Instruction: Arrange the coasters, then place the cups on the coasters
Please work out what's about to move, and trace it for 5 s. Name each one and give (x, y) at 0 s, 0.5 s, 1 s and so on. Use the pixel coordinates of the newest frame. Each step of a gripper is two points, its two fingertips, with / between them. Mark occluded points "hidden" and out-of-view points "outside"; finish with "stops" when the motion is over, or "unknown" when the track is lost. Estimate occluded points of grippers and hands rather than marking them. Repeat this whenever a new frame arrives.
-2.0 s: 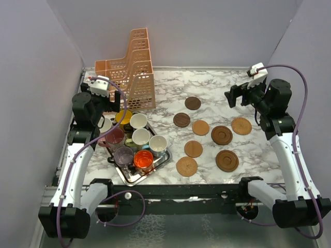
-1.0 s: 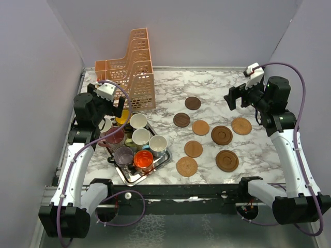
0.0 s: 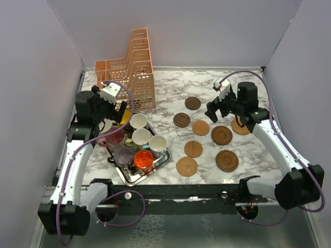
small dark wooden coaster: (193, 103) (193, 103) (193, 103) (193, 103) (197, 101) (202, 99) hidden (202, 99) (202, 99) hidden (202, 99)
small dark wooden coaster: (182, 120) (182, 120) (182, 120) (182, 120) (182, 120) (182, 120) (182, 120) (181, 120) (181, 115) (180, 105) (183, 101)
robot's right gripper: (205, 112)/(218, 99) (191, 109)/(201, 99) (185, 104)/(194, 96) (187, 106)/(193, 101) (192, 103)/(199, 98) (193, 104)/(201, 98) (183, 122)/(189, 113) (181, 128)/(186, 120) (179, 122)/(184, 114) (180, 110)/(186, 104) (181, 106)/(187, 100)

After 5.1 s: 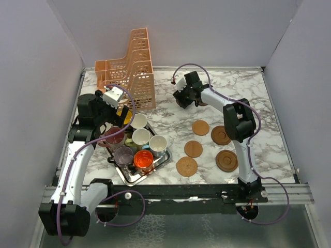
small light wooden coaster: (201, 128) (201, 128) (201, 128) (201, 128) (201, 128) (201, 128) (197, 126) (192, 123) (187, 118) stops
robot's right gripper: (181, 106)/(186, 99) (181, 106)/(187, 99) (181, 106)/(189, 98) (190, 118)/(197, 108) (194, 133)/(200, 124) (193, 135)/(198, 126) (190, 130)/(194, 123) (182, 123)/(185, 117) (178, 121)/(181, 114) (176, 121)/(179, 114) (177, 120)/(181, 112)

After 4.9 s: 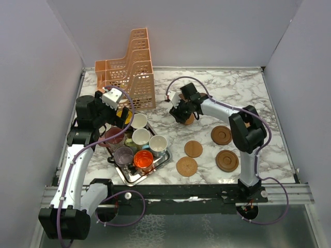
small light wooden coaster: (193, 149) (193, 149) (193, 149) (193, 149) (195, 145) (205, 124) (206, 119) stops
robot's right gripper: (176, 121)/(180, 114) (187, 130)/(190, 120) (194, 146)/(196, 137) (196, 143)/(199, 136) (197, 138)/(200, 132) (210, 120)/(213, 115) (209, 112)/(213, 108) (209, 113)/(213, 109) (201, 110)/(205, 105) (202, 118)/(207, 114) (217, 128)/(222, 124)

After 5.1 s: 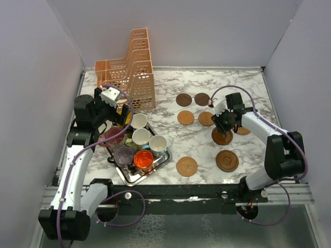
large brown ringed coaster: (222, 135) (224, 132) (225, 124) (227, 109) (226, 103) (225, 101) stops
woven rattan coaster: (242, 126) (243, 126) (246, 125) (251, 123) stops
robot's right gripper: (219, 131)/(223, 127) (223, 134)/(227, 130) (231, 121)/(235, 119) (229, 106)/(233, 103) (227, 101)/(231, 99) (227, 98)/(231, 96) (226, 97)/(230, 95) (225, 96)/(230, 95) (228, 92)/(233, 90) (243, 116)/(248, 114) (245, 124)/(250, 122)

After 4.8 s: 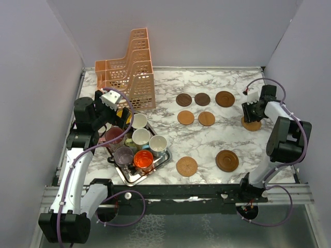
woven rattan coaster: (251, 122) (251, 117) (250, 106) (247, 108) (238, 117) (234, 119) (231, 120) (228, 121) stops
large brown ringed coaster: (227, 161) (227, 161) (227, 161) (227, 161) (227, 161) (227, 161) (227, 161) (227, 161) (227, 161) (227, 161) (228, 154)
robot's right gripper: (245, 121)/(250, 120) (244, 118)/(249, 117) (244, 105)/(249, 104) (241, 110)/(246, 109) (229, 119)/(233, 117) (222, 122)/(226, 120) (223, 119)/(227, 118) (226, 123)/(231, 119) (229, 156)/(231, 149) (225, 158)/(226, 150) (227, 150)/(229, 143)

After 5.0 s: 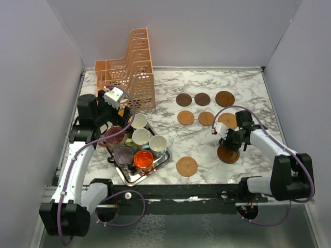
large brown ringed coaster: (228, 153) (254, 136) (259, 114) (252, 107) (246, 100) stops
woven rattan coaster: (187, 166) (187, 166) (187, 166) (187, 166) (187, 166) (187, 166) (187, 166) (187, 166) (186, 167) (184, 167) (203, 156)
robot's left gripper: (116, 102)/(132, 113) (116, 102)/(132, 113) (115, 101)/(132, 112) (115, 101)/(132, 112) (115, 101)/(131, 112) (115, 101)/(132, 112) (115, 101)/(131, 112) (112, 98)/(129, 108) stops
robot's right gripper: (228, 148)/(230, 142) (255, 133)/(259, 128) (258, 111)/(263, 108) (245, 100)/(250, 97) (243, 97)/(247, 95) (244, 97)/(249, 95) (240, 97)/(245, 95) (220, 111)/(225, 106) (195, 164)/(194, 156) (188, 169)/(186, 163) (207, 157)/(207, 152)

